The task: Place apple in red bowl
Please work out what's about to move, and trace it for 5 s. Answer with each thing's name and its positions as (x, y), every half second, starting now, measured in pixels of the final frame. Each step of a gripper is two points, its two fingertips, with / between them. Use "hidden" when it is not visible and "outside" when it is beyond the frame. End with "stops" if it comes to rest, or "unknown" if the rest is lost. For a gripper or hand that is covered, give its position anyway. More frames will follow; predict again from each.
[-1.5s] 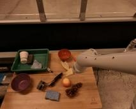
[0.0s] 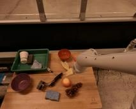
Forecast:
red-yellow apple: (67, 82) (67, 82) (67, 82) (67, 82) (67, 82) (67, 82) (66, 83) (67, 84) (68, 80) (68, 66) (64, 52)
robot's right gripper: (67, 75)/(80, 71) (67, 75)/(80, 71) (67, 76)/(80, 72) (62, 85)/(75, 79) (59, 85)/(72, 78) (60, 85)/(72, 78) (60, 85)/(68, 80) (64, 84)/(66, 83) (67, 80)/(68, 79) (68, 65)/(69, 65) (62, 50)/(63, 50)

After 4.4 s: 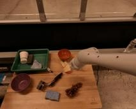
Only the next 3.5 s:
red-yellow apple: (68, 69) (64, 53) (61, 48) (66, 48) (64, 48) (64, 46) stops
robot's right gripper: (69, 68)/(69, 68) (64, 53)/(65, 52) (60, 47)/(61, 47) (65, 48)/(66, 48) (64, 48)/(65, 48) (64, 46)/(65, 46) (63, 46)/(67, 45) (61, 46)/(69, 45)

